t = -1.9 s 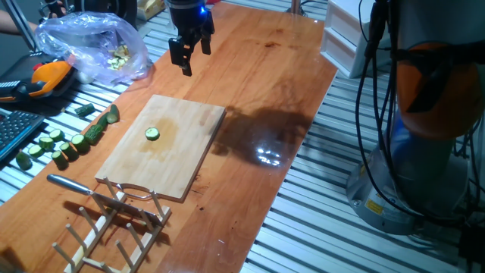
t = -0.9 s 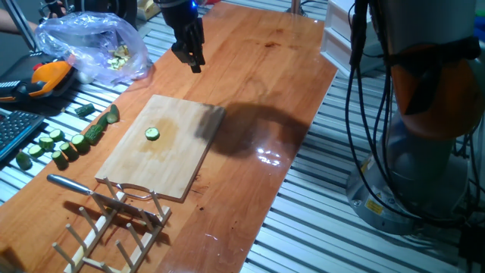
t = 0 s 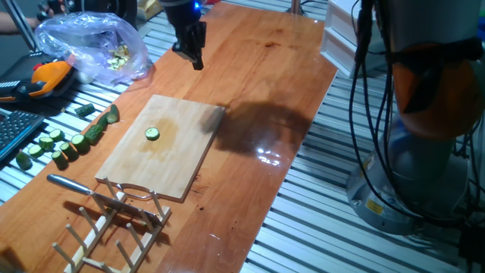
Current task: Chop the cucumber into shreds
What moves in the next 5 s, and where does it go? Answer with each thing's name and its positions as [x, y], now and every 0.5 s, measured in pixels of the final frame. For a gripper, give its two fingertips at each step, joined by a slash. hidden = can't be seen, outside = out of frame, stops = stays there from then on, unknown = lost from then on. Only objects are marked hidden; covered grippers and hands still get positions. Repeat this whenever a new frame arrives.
gripper: [198, 69]/[198, 69] [198, 69]/[198, 69] [196, 69]/[196, 69] [176, 67]/[176, 67] [170, 82]/[170, 82] [158, 99]/[158, 99] [142, 114]/[142, 114] [132, 124]/[132, 124] [124, 135]/[124, 135] [107, 158]/[107, 158] [105, 172]/[107, 171]

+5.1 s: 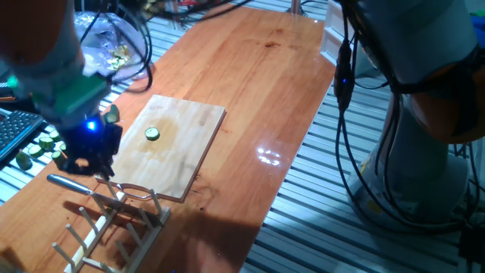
steel cleaver: [107, 201] [107, 201] [107, 201] [107, 201] [110, 200] [110, 198] [106, 191] [108, 167] [110, 131] [121, 117] [135, 111]
gripper: [105, 177]/[108, 174] [102, 195]/[113, 184] [106, 202]/[116, 192] [111, 204]/[121, 194] [115, 203]/[119, 200] [116, 201]/[117, 200] [110, 194]/[110, 193] [112, 167]/[112, 166] [112, 128]/[113, 127] [125, 113]/[125, 112] [139, 104]/[140, 104]

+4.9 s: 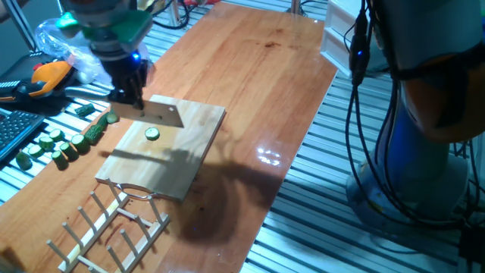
steel cleaver: [135, 110] [137, 113] [139, 114] [139, 114] [139, 114] [141, 118] [142, 122] [144, 126] [145, 127] [144, 124] [144, 122]
gripper: [137, 106]/[137, 105] [140, 108]/[140, 108] [141, 112]/[141, 111] [141, 111]/[141, 111] [141, 111]/[141, 110] [143, 116]/[143, 115] [144, 120]/[145, 119] [147, 123]/[147, 123] [148, 126]/[148, 125] [146, 117]/[146, 116] [147, 120]/[148, 119]

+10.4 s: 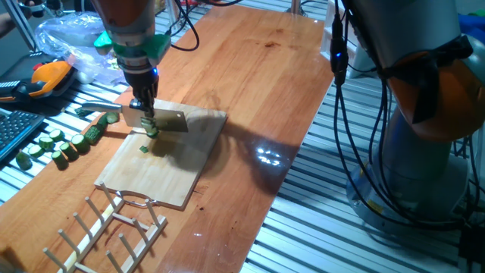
steel cleaver: [143, 118] [144, 122] [145, 126] [146, 129] [146, 125] [145, 121] [145, 118] [147, 120] [150, 122] [148, 119] [146, 117]
gripper: [148, 115]/[148, 114] [148, 118]/[148, 118] [149, 126]/[150, 126] [151, 128]/[152, 128] [149, 118]/[149, 117] [149, 118]/[150, 118] [149, 116]/[150, 115] [150, 117]/[151, 117] [154, 122]/[154, 121] [151, 118]/[151, 117] [150, 114]/[151, 114]

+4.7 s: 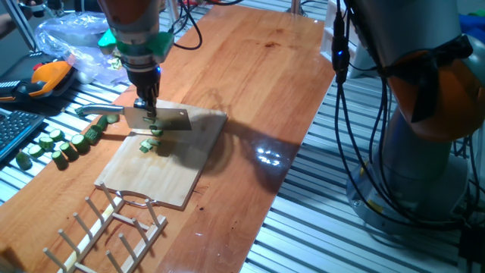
steel cleaver: [145, 117] [146, 117] [148, 120] [150, 124] [148, 119] [148, 118] [149, 121] [149, 122] [143, 115] [140, 111] [137, 106]
gripper: [150, 116]/[151, 115] [151, 115]/[151, 114] [152, 118]/[153, 118] [154, 121]/[154, 121] [151, 116]/[152, 115] [152, 117]/[152, 117] [153, 119]/[153, 118] [154, 121]/[154, 121] [146, 114]/[146, 113] [143, 107]/[143, 106] [137, 104]/[138, 104]

